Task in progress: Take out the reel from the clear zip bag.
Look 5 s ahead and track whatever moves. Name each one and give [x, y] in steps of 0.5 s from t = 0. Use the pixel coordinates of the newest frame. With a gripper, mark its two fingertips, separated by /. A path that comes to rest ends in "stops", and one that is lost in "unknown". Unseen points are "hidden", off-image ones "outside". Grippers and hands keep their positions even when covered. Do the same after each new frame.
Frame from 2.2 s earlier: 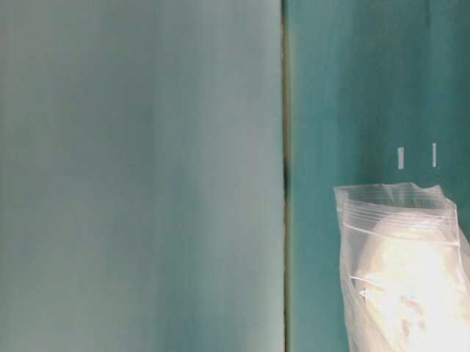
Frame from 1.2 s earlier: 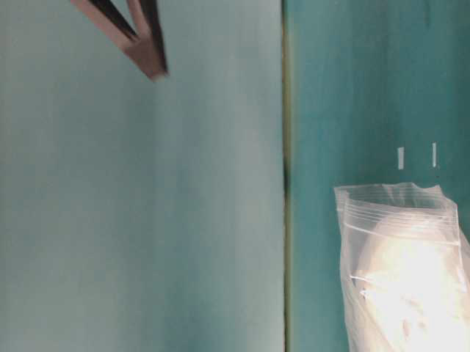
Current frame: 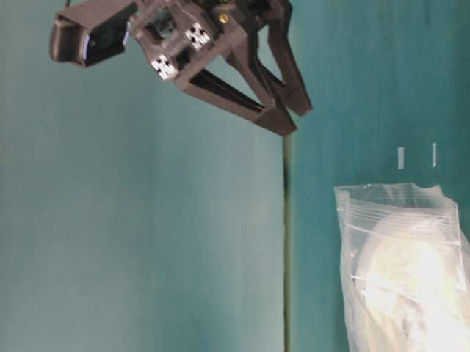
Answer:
white plastic reel: [413, 302] [413, 302] [413, 302] [413, 300] [415, 292] [415, 292] [416, 295] [417, 297] [417, 299] [417, 304] [419, 305]
black robot gripper: [290, 133]/[307, 112] [305, 138]/[321, 116] [311, 136]/[326, 114] [316, 134]/[331, 112] [318, 133]/[333, 111] [333, 151]/[346, 126] [360, 186]/[372, 157] [378, 213]/[392, 184] [390, 235]/[408, 207] [390, 237]/[407, 211] [402, 220]/[410, 209]

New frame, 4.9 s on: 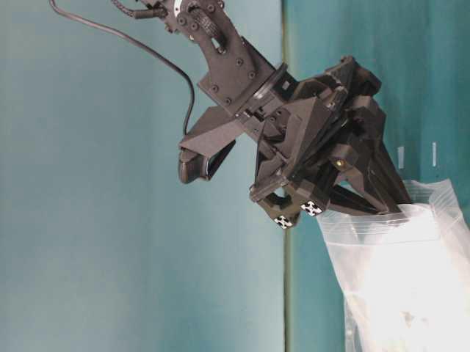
white plastic reel: [419, 305] [417, 293] [415, 260] [413, 214] [411, 166] [410, 125] [409, 84] [407, 50] [407, 36] [408, 34] [410, 33]
black robot gripper: [403, 219]/[411, 209] [397, 206]/[405, 196] [391, 169]/[398, 158] [389, 120]/[395, 110] [389, 87]/[394, 76] outside outside outside outside outside outside

